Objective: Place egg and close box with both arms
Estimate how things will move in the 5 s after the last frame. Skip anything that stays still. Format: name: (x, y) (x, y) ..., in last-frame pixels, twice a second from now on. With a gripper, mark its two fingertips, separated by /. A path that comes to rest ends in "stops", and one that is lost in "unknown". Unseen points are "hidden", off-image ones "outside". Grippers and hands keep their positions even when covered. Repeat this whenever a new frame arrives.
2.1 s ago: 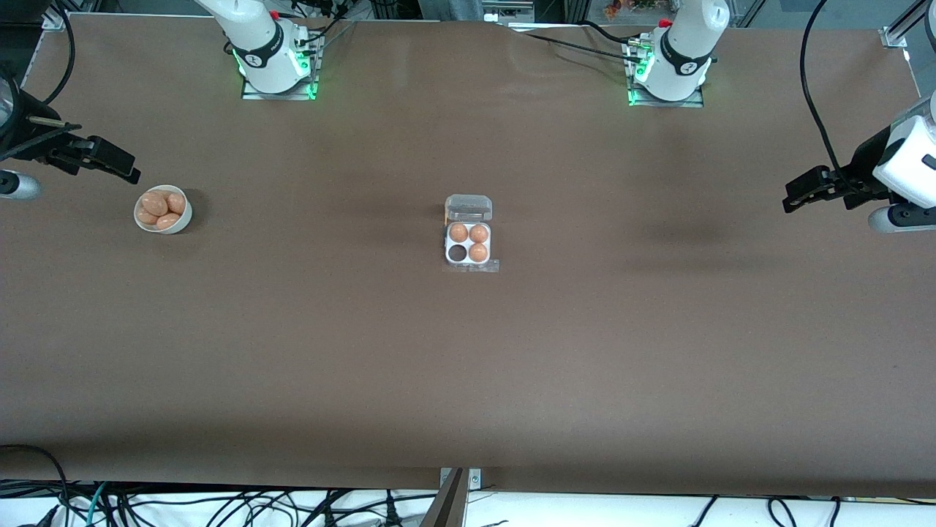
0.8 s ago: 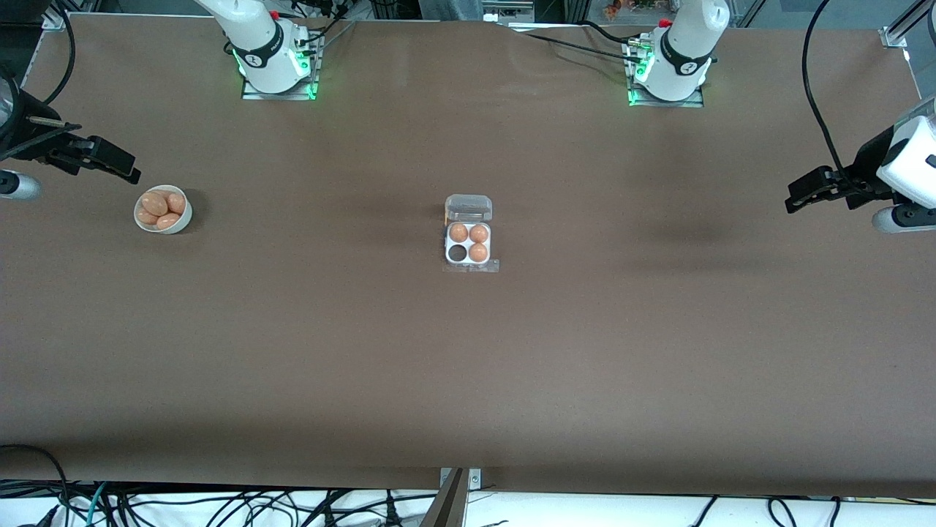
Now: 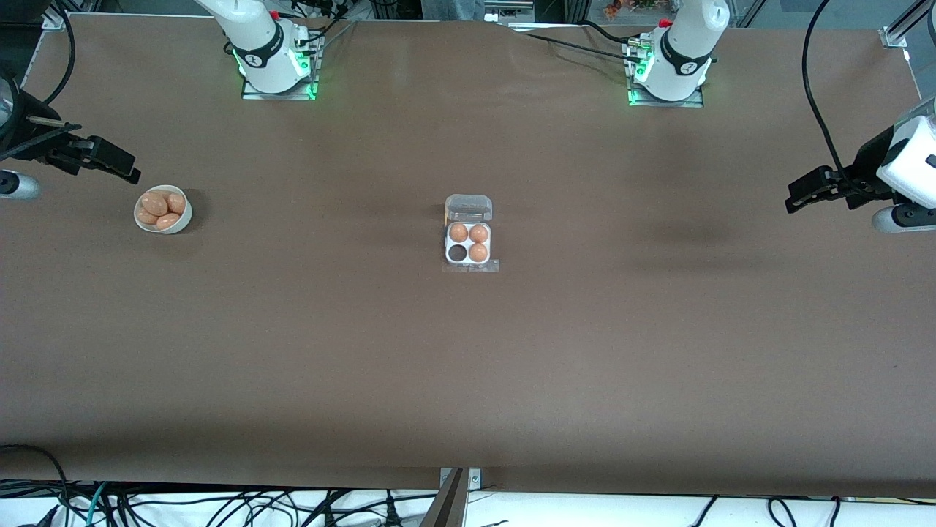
robot's right gripper: (79, 170)/(134, 178) (79, 170)/(134, 178) (81, 170)/(136, 179) (111, 195)/(161, 200) (123, 219)/(167, 221) (117, 215)/(160, 211) (125, 212)/(164, 204) (129, 212)/(165, 199) (140, 208)/(163, 200) stops

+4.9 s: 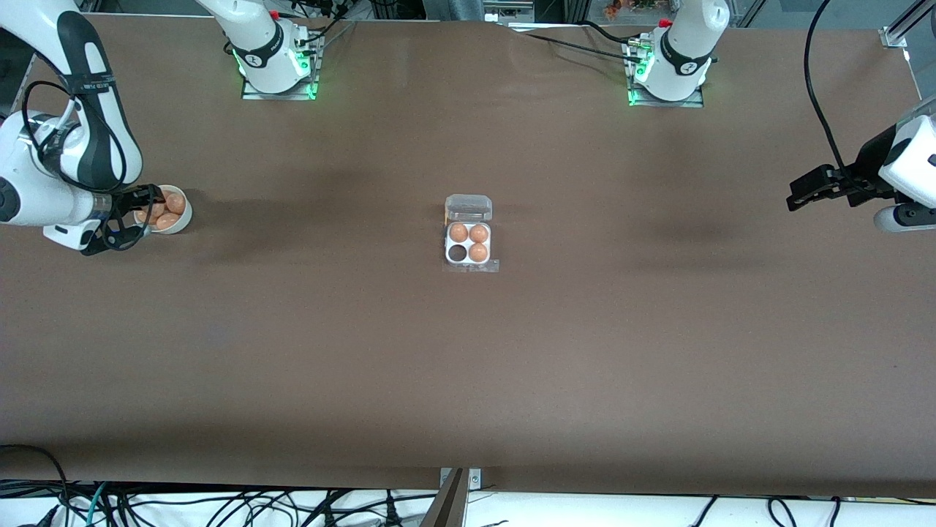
brown egg: (155, 203) (204, 214) (254, 228) (306, 249) (356, 270) (397, 278) (427, 272) (454, 264) (458, 256) stops
robot's right gripper: (141, 205)/(160, 199) (184, 210)/(203, 208) (248, 227)/(266, 226) (293, 243)/(311, 239) (355, 274)/(369, 263) (393, 288)/(401, 270) (428, 284)/(432, 263) (455, 274)/(458, 253) (458, 266)/(460, 245) (462, 257)/(463, 236) (463, 258)/(463, 231)

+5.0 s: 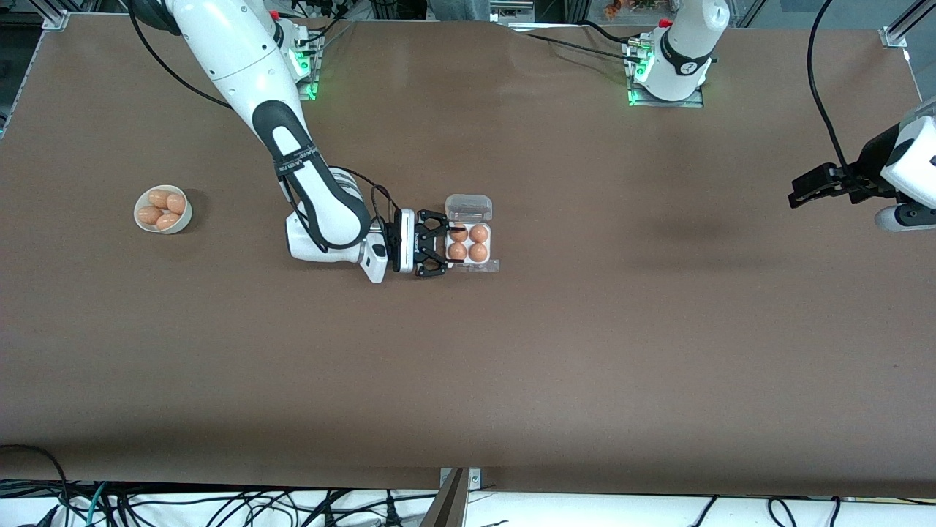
robot's left gripper: (793, 202)/(849, 197) (795, 202)/(851, 197) (762, 197)/(814, 195) (644, 185)/(674, 180) (548, 161)/(562, 158) (511, 160)/(518, 158) (487, 170)/(490, 169) (475, 169)/(478, 168) (471, 178)/(474, 177) (470, 191)/(472, 191) (470, 204)/(473, 203)
robot's right gripper: (463, 258)/(463, 231) (445, 287)/(451, 245) (336, 311)/(352, 270) (186, 254)/(225, 227) (96, 208)/(151, 203) (62, 166)/(118, 174) stops

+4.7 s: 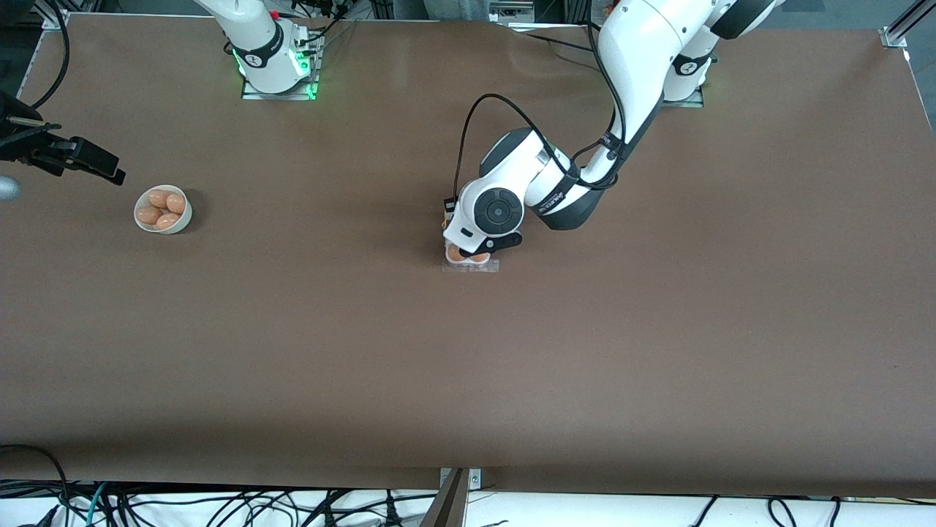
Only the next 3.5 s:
robot's left gripper: (469, 197)/(472, 196) (473, 215)/(476, 214) (497, 248)/(519, 242) (615, 269)/(665, 254) (733, 273)/(789, 259) (812, 240)/(874, 232) (794, 205)/(854, 200) (793, 205)/(852, 200)

